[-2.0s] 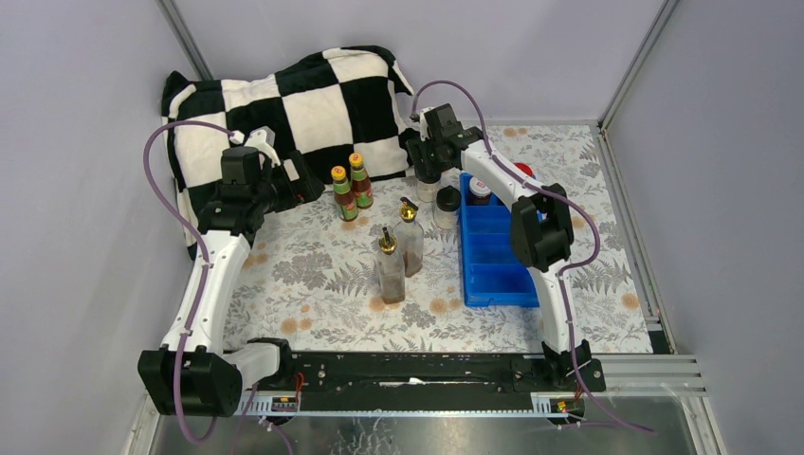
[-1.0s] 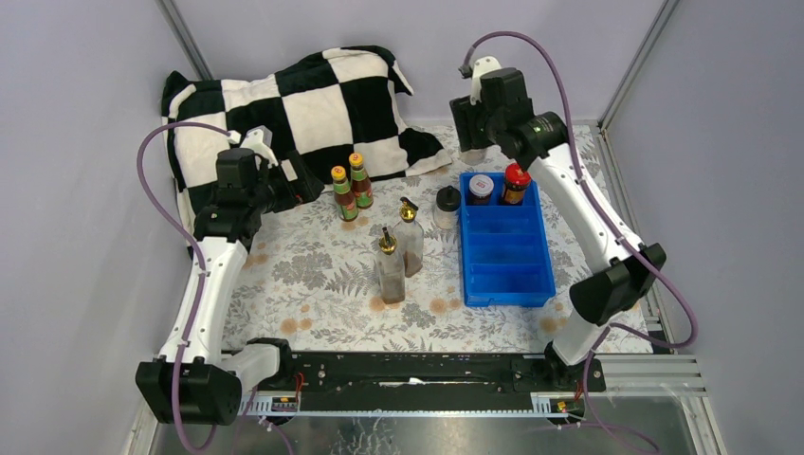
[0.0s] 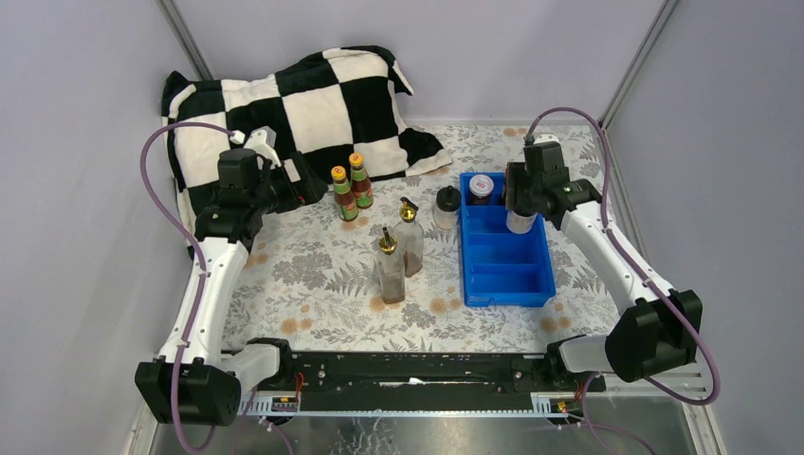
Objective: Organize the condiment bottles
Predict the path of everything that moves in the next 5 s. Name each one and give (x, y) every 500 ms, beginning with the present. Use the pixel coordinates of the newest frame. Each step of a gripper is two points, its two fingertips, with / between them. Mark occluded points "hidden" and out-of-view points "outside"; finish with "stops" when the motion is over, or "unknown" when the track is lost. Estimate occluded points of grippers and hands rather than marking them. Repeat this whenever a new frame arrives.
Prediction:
black-lidded shaker jar: (447, 207) (447, 207) (447, 207) (447, 207) (447, 207) (447, 207) (447, 207) (447, 207) (443, 209) (445, 207) (455, 189)
robot's right gripper: (511, 200)/(539, 201) (507, 197)/(533, 199) (505, 204)/(531, 206) (505, 206)/(537, 211) (504, 178)/(541, 183) (448, 194)/(481, 188) (438, 189)/(470, 181) (432, 203)/(461, 193) (431, 205)/(453, 197) (435, 202)/(456, 194) (440, 172)/(465, 164)

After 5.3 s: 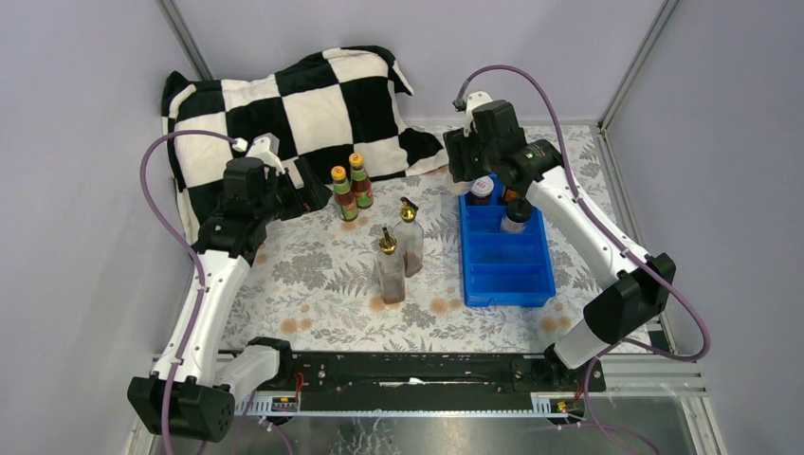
black-lidded shaker jar: (462, 175) (474, 183) (482, 202) (484, 206) (484, 212) stops
robot's right gripper: (450, 169)/(477, 160) (464, 172)/(492, 164) (471, 195)/(497, 188) (476, 197)/(502, 193) (473, 204)/(498, 200) (472, 212)/(497, 208) (473, 213)/(498, 209) (473, 213)/(498, 210) (470, 213)/(501, 210) (472, 206)/(505, 203) (467, 178)/(500, 175)

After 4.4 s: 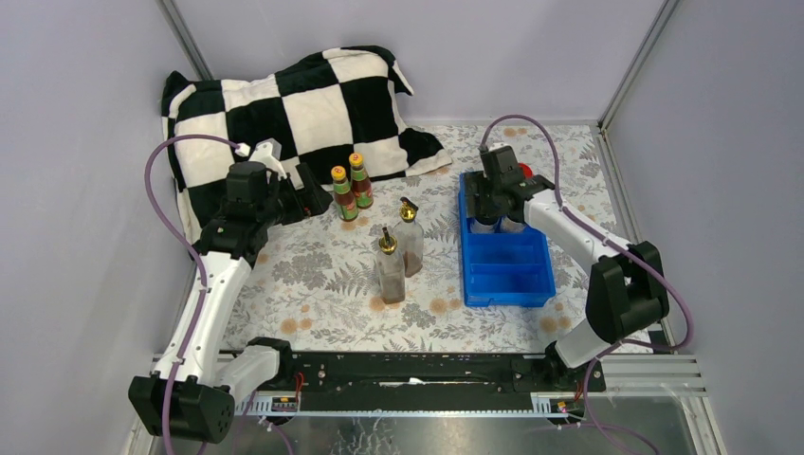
robot's right gripper: (471, 210)/(504, 206) (470, 178)/(503, 175) (446, 184)/(479, 176) (446, 186)/(479, 178) (451, 188)/(485, 178) (444, 209)/(476, 196) (429, 246)/(458, 228) (412, 250)/(440, 229) (396, 237)/(427, 218) (392, 235)/(421, 219) (396, 233)/(418, 221)

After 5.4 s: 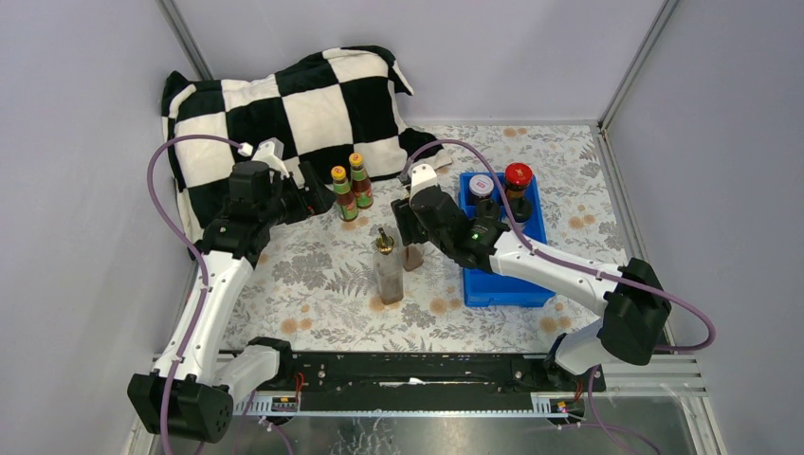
glass bottle with gold spout: (411, 234) (417, 231) (425, 221) (440, 199) (491, 187) (508, 203) (524, 219) (529, 227) stops
robot's right gripper: (400, 225)/(422, 215) (405, 223)/(427, 213) (410, 212)/(433, 201) (424, 184)/(449, 175) (476, 165)/(504, 161) (508, 184)/(536, 182) (521, 201)/(548, 201) (518, 211)/(544, 211) (516, 210)/(541, 211) (516, 213)/(541, 215) (517, 217)/(543, 219)

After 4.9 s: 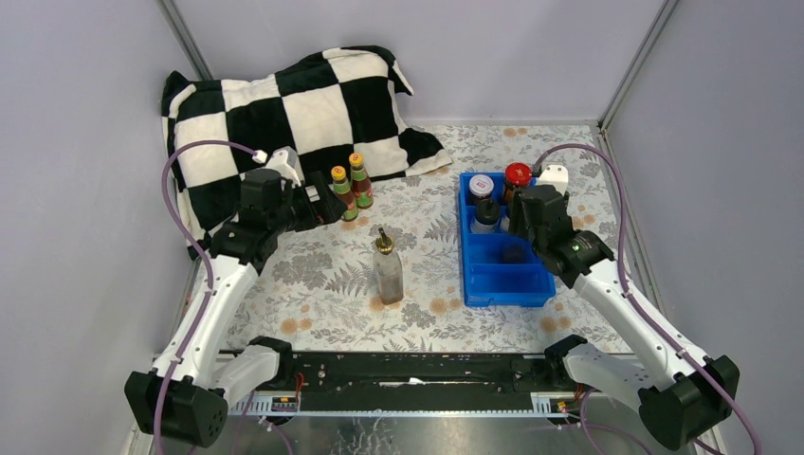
robot's right gripper: (517, 217)/(542, 219) (520, 219)/(545, 222) (516, 219)/(548, 222) (520, 222)/(557, 228) (536, 206)/(577, 215) (520, 204)/(556, 204) (474, 218)/(508, 209) (408, 265)/(439, 239) (392, 278)/(427, 254) (378, 278)/(415, 260) (373, 275)/(408, 261)

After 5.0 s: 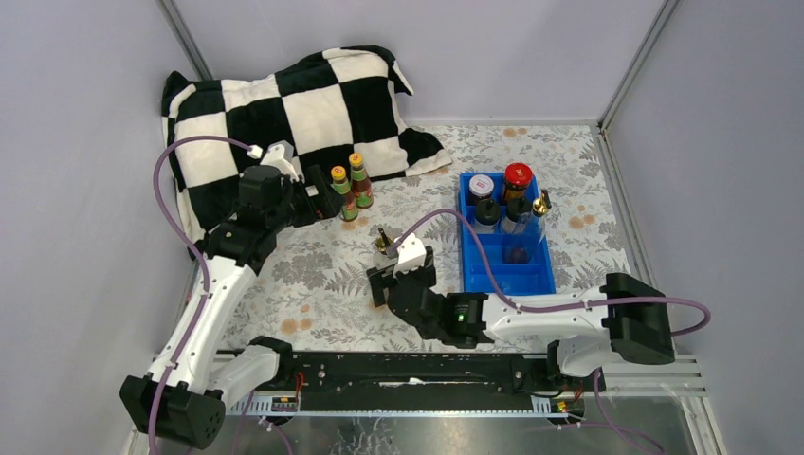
glass bottle with gold spout: (388, 269) (383, 268) (386, 265) (400, 255) (440, 223) (477, 209) (493, 208) (494, 220) (492, 225) stops
robot's right gripper: (373, 275)/(407, 261) (368, 274)/(394, 264) (371, 271)/(395, 262) (387, 257)/(412, 248) (424, 225)/(450, 220) (463, 211)/(490, 208) (481, 207)/(508, 205) (482, 219)/(508, 218) (483, 226)/(508, 226) stops

